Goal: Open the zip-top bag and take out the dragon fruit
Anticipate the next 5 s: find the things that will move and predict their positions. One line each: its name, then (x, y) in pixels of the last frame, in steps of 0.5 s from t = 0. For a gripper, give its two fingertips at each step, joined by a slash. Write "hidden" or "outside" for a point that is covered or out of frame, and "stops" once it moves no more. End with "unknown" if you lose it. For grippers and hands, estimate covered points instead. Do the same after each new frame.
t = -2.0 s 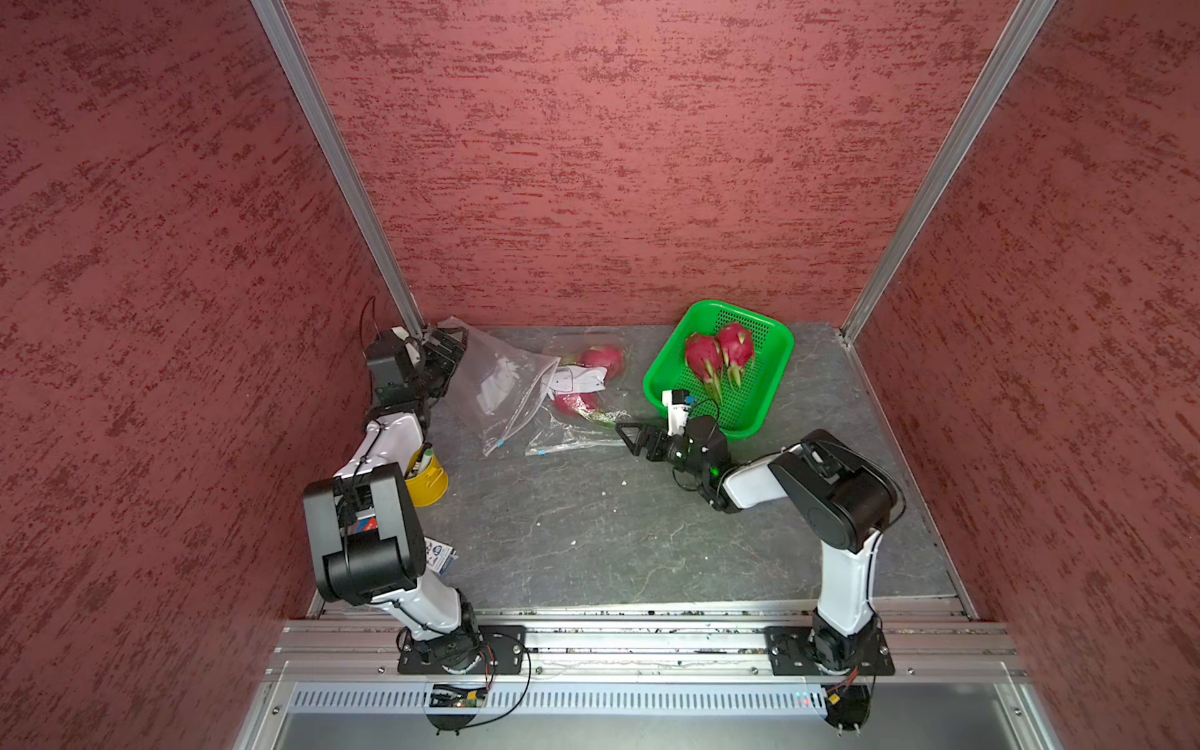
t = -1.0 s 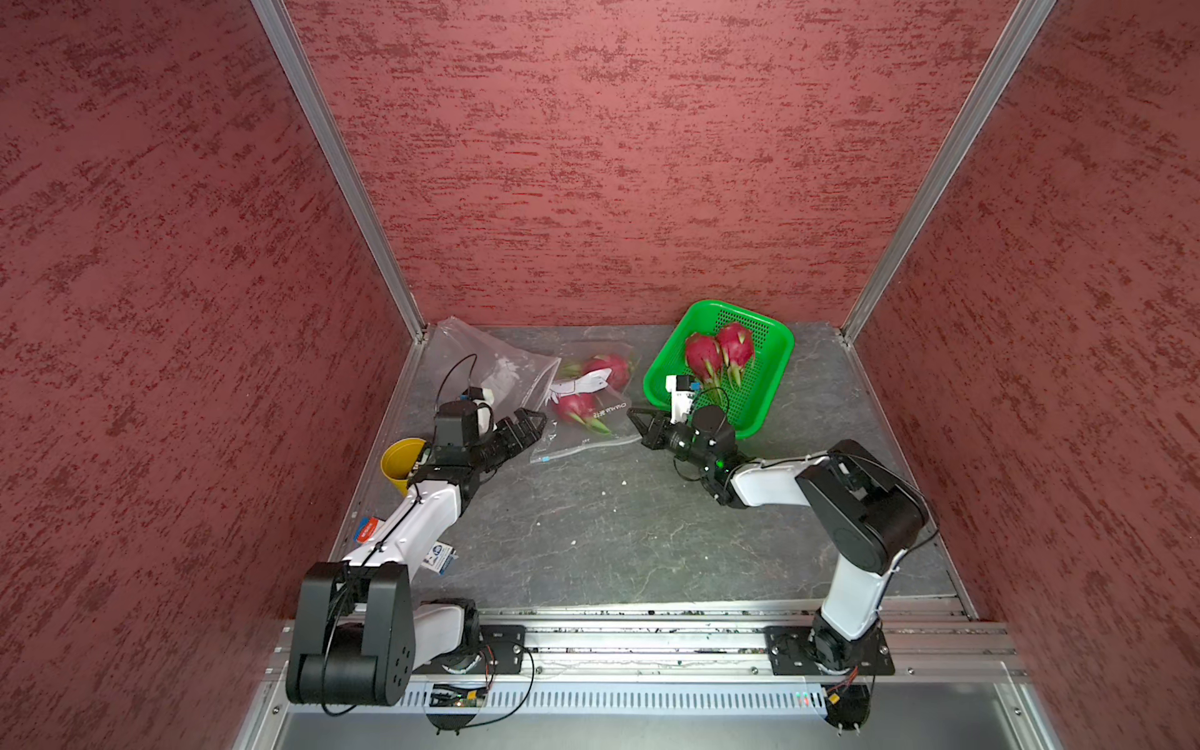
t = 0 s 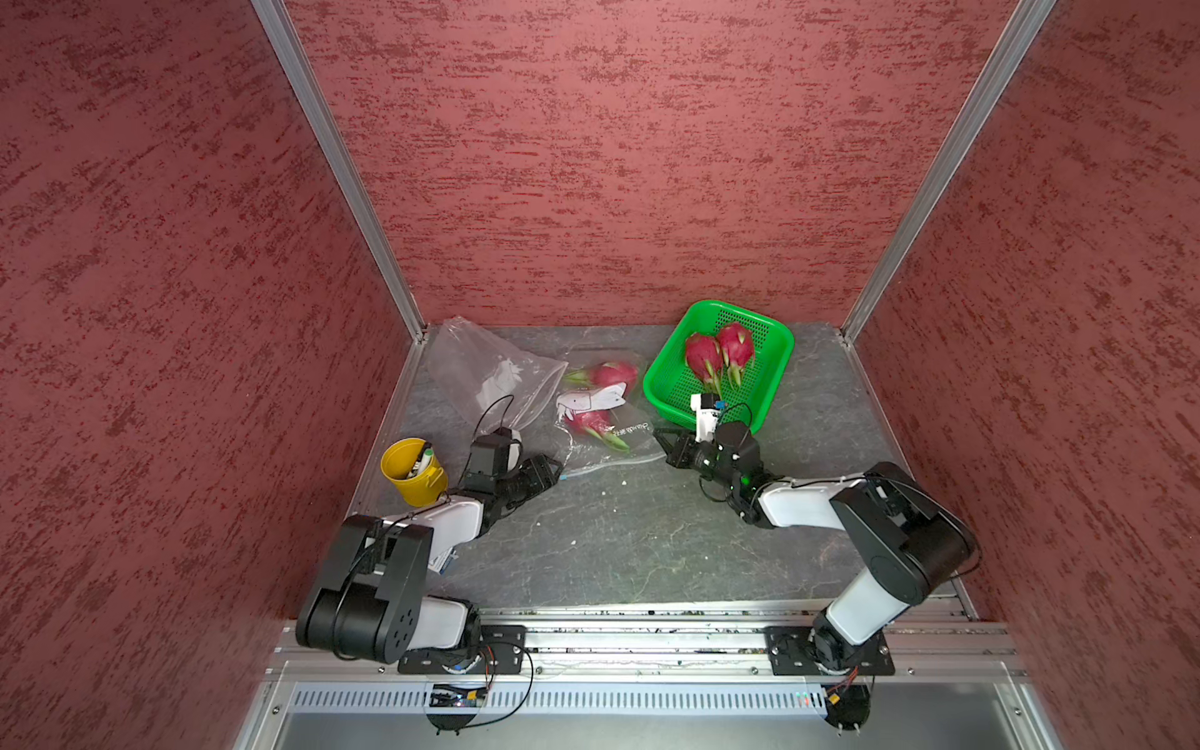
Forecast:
clear zip-top bag with blue slider: (604, 409) (604, 409) (604, 409) (604, 409) (603, 408) (603, 404) (609, 395) (617, 389) (628, 392) stops
pink dragon fruit: (591, 422) (592, 422) (593, 422) (594, 422) (593, 421) (592, 412) (599, 398) stops
robot's left gripper: (540, 481)/(562, 468) (552, 475)/(557, 472) (555, 464)/(555, 464) (550, 476)/(565, 467) (560, 470)/(564, 468) (559, 431)/(559, 431) (578, 400)/(578, 400) (591, 392)/(591, 392) stops
robot's right gripper: (656, 431)/(657, 431) (656, 433)/(656, 433) (655, 435)/(655, 435) (655, 436)/(655, 437) (655, 436)/(655, 437) (649, 438)/(650, 438) (659, 404)/(673, 400) (625, 398)/(639, 385) (599, 416)/(609, 403) (596, 421)/(606, 409) (602, 409)/(613, 398)

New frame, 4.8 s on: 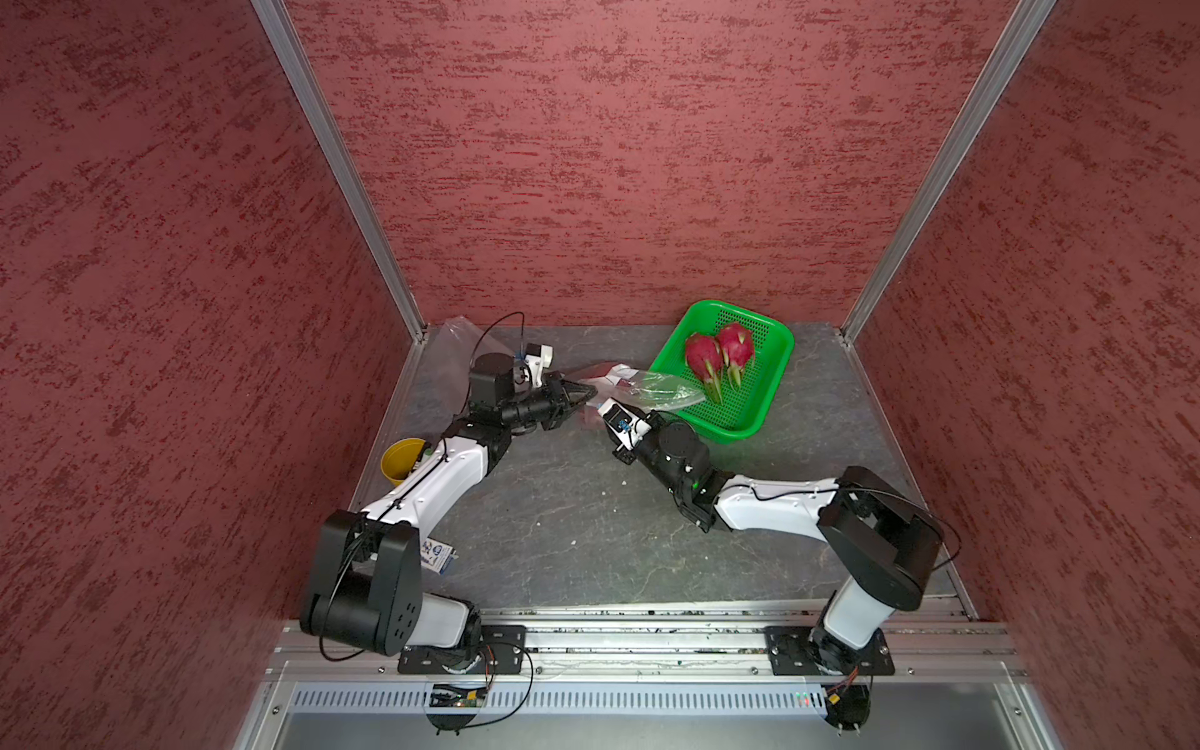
clear zip-top bag with blue slider: (630, 392) (630, 390) (628, 390) (627, 390) (626, 390) (623, 396) (604, 396) (593, 415) (593, 420) (594, 424) (596, 408)
pink dragon fruit: (602, 403) (602, 401) (602, 399) (602, 398) (602, 397) (598, 405) (589, 403) (596, 437) (597, 442) (598, 446) (596, 436)
pink dragon fruit: (606, 382) (606, 382) (606, 382) (606, 382) (606, 382) (606, 382) (593, 396) (578, 448) (578, 455) (579, 459) (581, 449)
robot's left gripper: (596, 391)/(596, 391) (594, 391)/(594, 391) (592, 393)/(592, 393) (589, 393)/(589, 393) (587, 393)/(587, 393) (578, 392)/(584, 379) (568, 365)/(575, 357) (567, 338)/(574, 339) (593, 350)/(598, 357) (595, 355)/(595, 355) (584, 340)/(584, 340)
robot's right gripper: (601, 412)/(612, 401) (601, 409)/(611, 398) (595, 407)/(604, 398) (596, 407)/(602, 401) (596, 406)/(598, 404) (584, 398)/(586, 396) (581, 375)/(583, 374) (597, 356)/(599, 355) (599, 360)/(600, 359) (603, 365)/(604, 363) (620, 362)/(621, 361)

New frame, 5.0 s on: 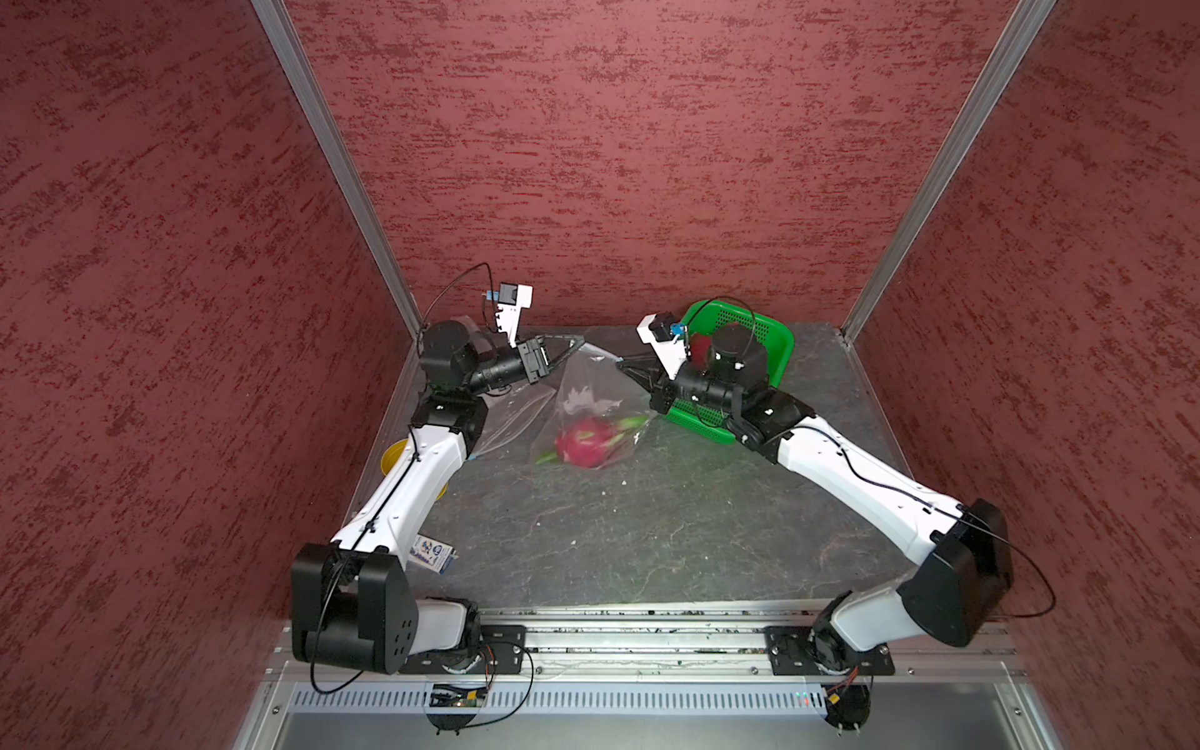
clear zip-top bag with blue slider: (596, 407) (598, 397) (602, 386) (607, 383) (607, 401) (611, 406) (608, 400) (596, 401) (604, 407) stops
pink dragon fruit: (596, 435) (579, 422) (572, 410) (578, 403) (582, 422) (580, 432) (576, 422) (578, 410) (598, 415) stops
pink dragon fruit: (581, 448) (578, 433) (598, 431) (601, 425) (599, 439) (591, 444) (598, 441) (595, 449) (608, 453) stops
robot's left gripper: (581, 338)/(581, 338) (561, 326)/(561, 326) (565, 302)/(565, 302) (571, 299)/(571, 299) (585, 343)/(585, 343) (587, 349)/(587, 349) (586, 339)/(586, 339) (602, 317)/(602, 317) (610, 324)/(610, 324) (616, 327)/(616, 327) (618, 331)/(618, 331)
robot's right gripper: (622, 362)/(623, 361) (649, 375)/(650, 374) (674, 381)/(675, 380) (681, 387)/(682, 385) (666, 407)/(672, 401) (649, 357)/(663, 344) (636, 395)/(649, 381) (613, 408)/(624, 393) (622, 396)/(635, 378) (607, 403)/(619, 391) (632, 373)/(646, 361)

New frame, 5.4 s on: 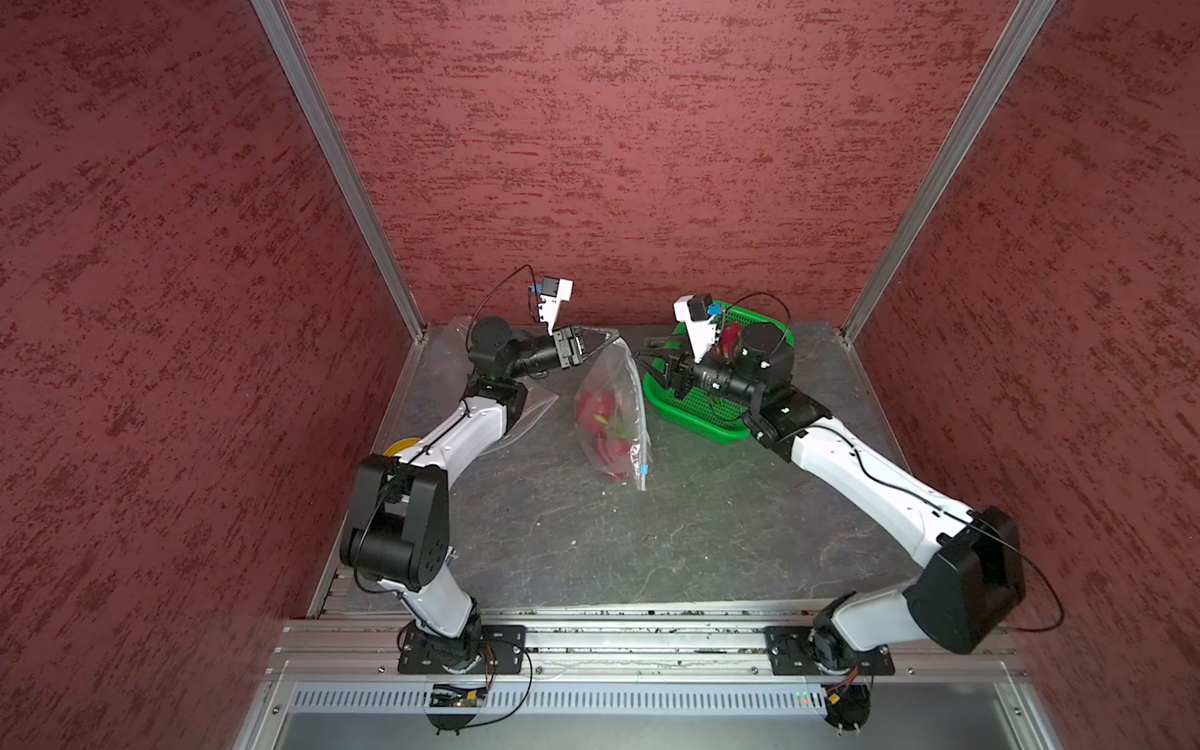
pink dragon fruit: (600, 412) (598, 412) (598, 412) (601, 415) (606, 416) (613, 416) (601, 425) (578, 434) (584, 436) (599, 434) (611, 433)
pink dragon fruit: (613, 452) (613, 452) (614, 452) (615, 453) (614, 454) (617, 455) (606, 463) (578, 477) (577, 480) (587, 477) (595, 475)
robot's left gripper: (619, 334)/(619, 334) (620, 335)/(620, 335) (618, 333)/(621, 332) (600, 354)/(617, 352) (617, 369)/(632, 363) (630, 354)/(630, 353) (590, 347)/(590, 347) (585, 341)/(585, 341) (611, 366)/(611, 366) (640, 356)/(640, 356) (651, 355)/(651, 355)
robot's right gripper: (635, 351)/(646, 342) (629, 353)/(636, 347) (625, 360)/(626, 359) (628, 360)/(628, 359) (629, 362)/(629, 362) (628, 366)/(628, 365) (628, 366)/(628, 365) (619, 363)/(619, 363) (659, 376)/(659, 376) (675, 382)/(680, 380) (656, 383)/(656, 383)

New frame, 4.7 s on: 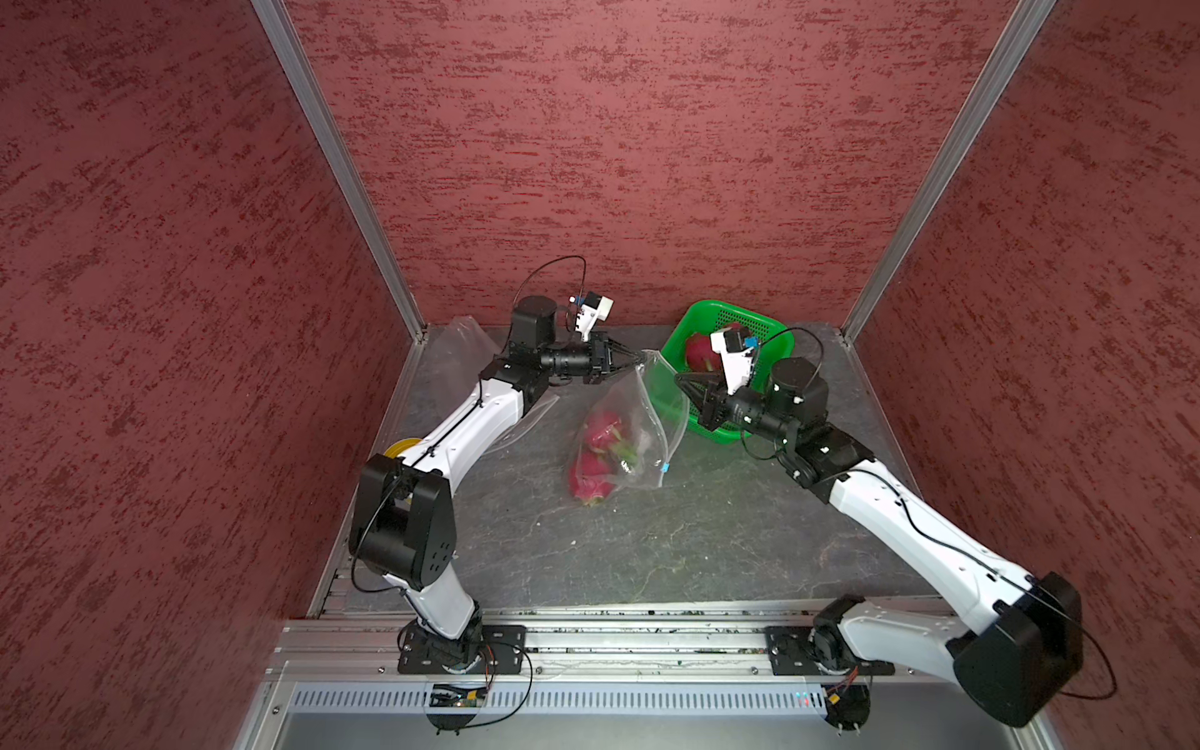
clear zip-top bag with blue slider: (628, 427) (629, 429) (634, 431) (640, 436) (642, 447) (643, 456) stops
pink dragon fruit: (606, 433) (614, 433) (621, 432) (624, 432) stops
robot's left gripper: (646, 358)/(646, 358) (653, 351)/(653, 351) (664, 362)/(664, 362) (667, 363)/(667, 363) (612, 379)/(616, 374) (601, 414)/(607, 410) (605, 430)/(610, 425) (606, 428)/(610, 423) (605, 429)/(610, 425) (593, 417)/(599, 410) (585, 411)/(594, 397)
robot's right gripper: (676, 378)/(678, 377) (645, 389)/(646, 389) (634, 394)/(634, 393) (646, 404)/(646, 404) (645, 425)/(646, 425) (644, 443)/(650, 443) (642, 452)/(651, 450) (639, 463)/(655, 456) (637, 456)/(648, 451) (638, 452)/(640, 451) (652, 454)/(653, 452)

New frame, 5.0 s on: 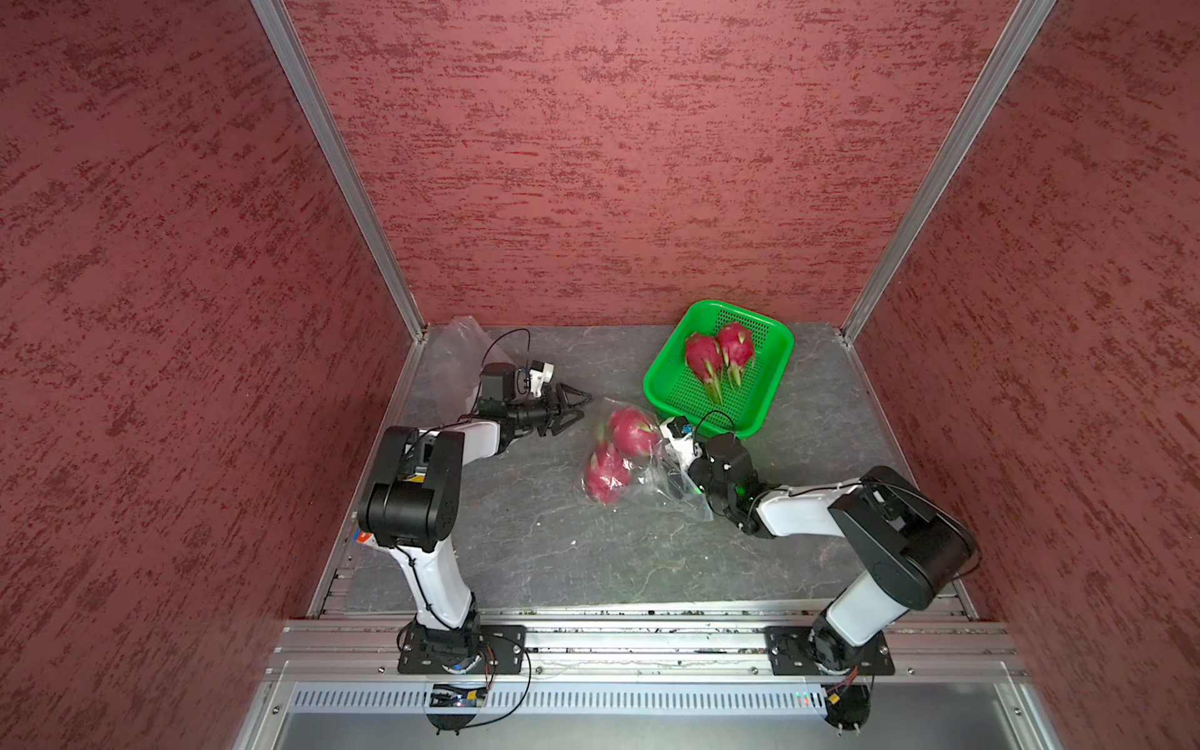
clear zip-top bag with blue slider: (639, 457) (639, 446) (639, 444) (634, 439) (626, 436) (625, 431) (630, 433) (633, 432) (635, 426) stops
pink dragon fruit: (634, 433) (634, 422) (634, 422) (636, 419) (639, 419) (651, 422) (670, 424) (692, 424) (713, 419) (737, 401) (746, 366)
pink dragon fruit: (607, 472) (611, 457) (611, 457) (608, 454) (598, 450) (589, 441) stops
robot's left gripper: (585, 413)/(593, 399) (602, 406)/(608, 392) (614, 387)/(616, 378) (613, 382)/(613, 382) (579, 381)/(579, 381) (562, 375)/(562, 375) (559, 380)/(559, 380) stops
robot's right gripper: (652, 455)/(653, 453) (651, 445)/(653, 443) (651, 445)/(653, 443) (652, 442)/(655, 441) (656, 443)/(658, 442) (667, 450)/(669, 448) (686, 454)/(688, 452) (705, 457)/(707, 455) (722, 449)/(724, 448) (742, 434)/(745, 433) (749, 396)/(752, 396)

